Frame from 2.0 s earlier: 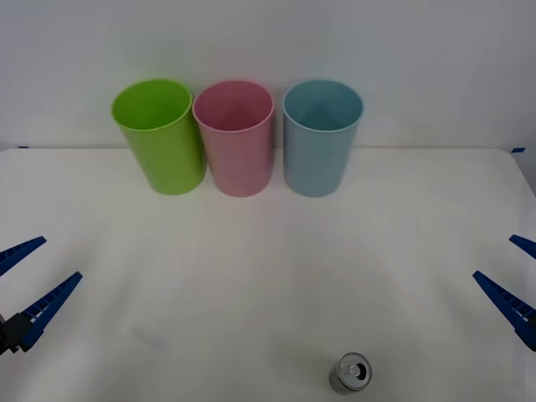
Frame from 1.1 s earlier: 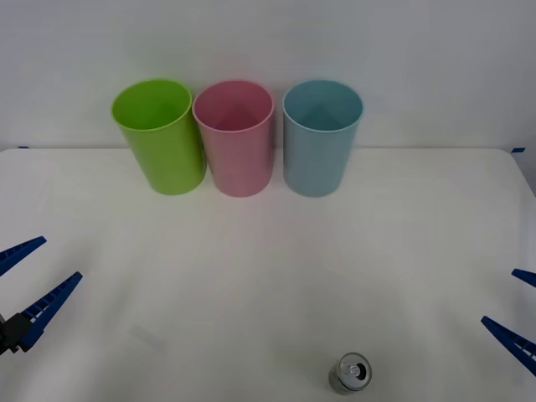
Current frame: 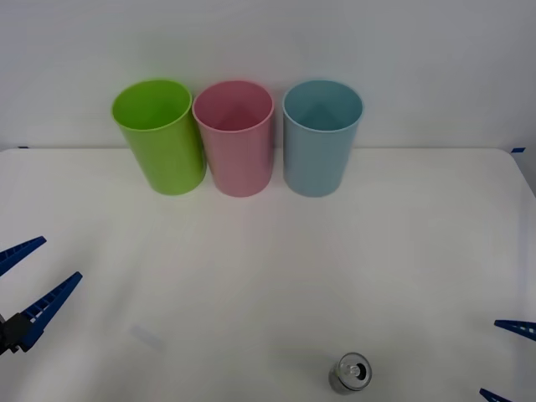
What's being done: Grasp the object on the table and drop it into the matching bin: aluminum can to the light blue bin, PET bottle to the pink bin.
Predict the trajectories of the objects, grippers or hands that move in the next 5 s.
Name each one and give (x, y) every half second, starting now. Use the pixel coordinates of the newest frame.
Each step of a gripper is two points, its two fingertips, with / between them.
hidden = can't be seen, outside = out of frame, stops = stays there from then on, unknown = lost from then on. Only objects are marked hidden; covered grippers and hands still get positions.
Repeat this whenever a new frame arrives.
black aluminum Pepsi can: (350, 374) (350, 374) (350, 374) (350, 374) (350, 374) (350, 374) (350, 374) (359, 354) (367, 335) (381, 311) (404, 256)
robot's right gripper: (487, 386)/(500, 324) outside/(453, 342) outside/(415, 342) (369, 400)/(377, 337) outside/(347, 341) (323, 400)/(333, 339) (324, 388)/(331, 346) (327, 365)/(328, 361) (334, 344)/(335, 339) (359, 307)/(361, 303) (381, 247)/(384, 244)

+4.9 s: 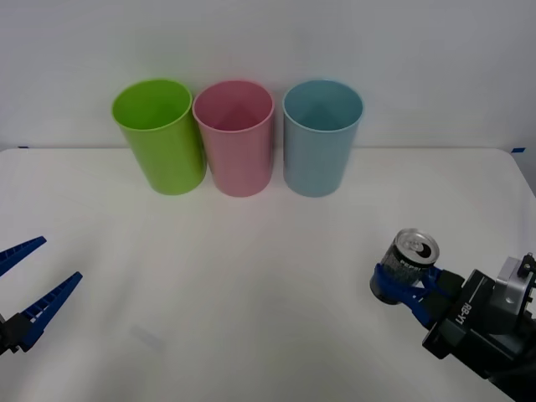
black aluminum Pepsi can: (405, 266) (400, 190) (383, 132) (366, 94) (350, 64) (340, 62) hidden hidden hidden hidden hidden
robot's right gripper: (380, 256)/(383, 253) (376, 181)/(379, 179) (361, 123)/(364, 121) (351, 74)/(355, 73) (336, 54)/(340, 53) (328, 51)/(331, 51) (310, 54)/(342, 50) (305, 64)/(354, 55) (315, 93)/(363, 76) (338, 154)/(381, 127) (369, 221)/(408, 181)

